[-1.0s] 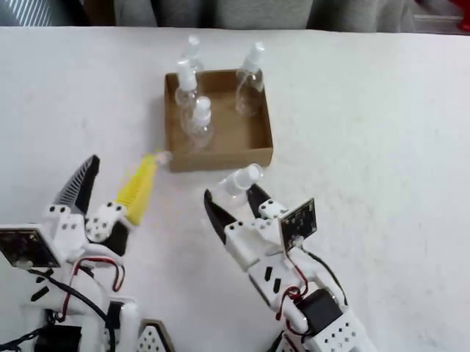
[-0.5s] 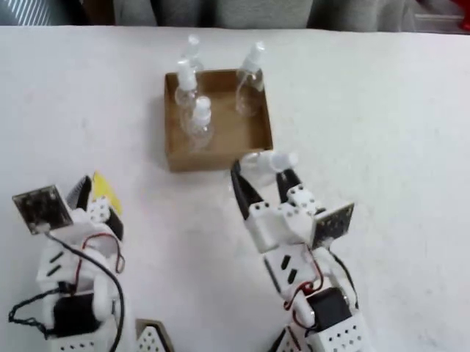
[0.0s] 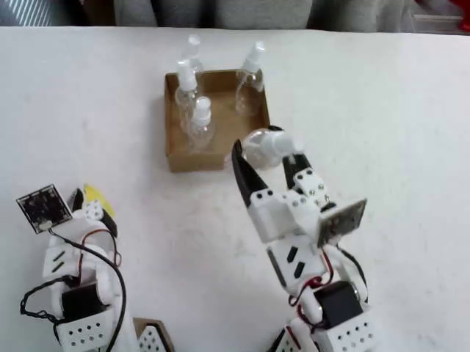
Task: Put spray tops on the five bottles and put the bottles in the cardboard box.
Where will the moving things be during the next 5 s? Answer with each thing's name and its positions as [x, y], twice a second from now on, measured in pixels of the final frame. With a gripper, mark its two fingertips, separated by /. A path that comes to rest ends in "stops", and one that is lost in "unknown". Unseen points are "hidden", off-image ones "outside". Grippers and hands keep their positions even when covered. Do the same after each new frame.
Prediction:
clear spray bottle: [261, 149] [258, 114] [257, 103] [255, 96] [251, 99] [254, 101] [253, 103] [249, 106] [249, 106] [254, 109] [254, 109]
left gripper: [79, 188]/[86, 184] [107, 199]/[114, 197] [113, 202]/[120, 199] stops
right gripper: [237, 140]/[272, 126] [237, 103]/[279, 97] [238, 92]/[278, 87] [236, 86]/[271, 82] [233, 88]/[267, 85] [238, 90]/[270, 87] [237, 93]/[268, 89] [234, 98]/[265, 93] [234, 98]/[265, 93] [238, 97]/[283, 89] [239, 96]/[284, 89]

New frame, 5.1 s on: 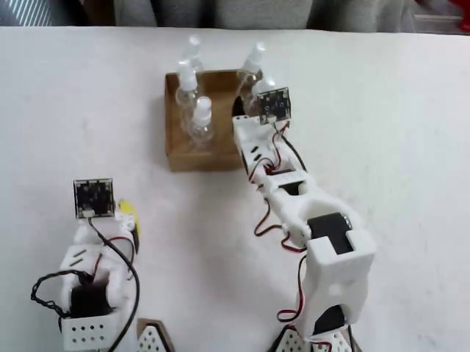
left gripper: [114, 202]/[121, 199] [114, 202]/[121, 199] [114, 202]/[121, 199] [114, 202]/[121, 199] [114, 202]/[121, 199] [114, 202]/[121, 199] [115, 206]/[122, 204] [116, 211]/[123, 209] [117, 216]/[124, 213] [119, 222]/[127, 219] [122, 226]/[129, 224]
right gripper: [239, 96]/[284, 89] [241, 87]/[288, 86] [243, 87]/[295, 89] [244, 76]/[301, 78] [246, 61]/[306, 64] [283, 47]/[349, 56] [325, 101]/[377, 107] [332, 170]/[345, 173] [316, 219]/[324, 219] [302, 237]/[310, 237] [301, 240]/[309, 240]

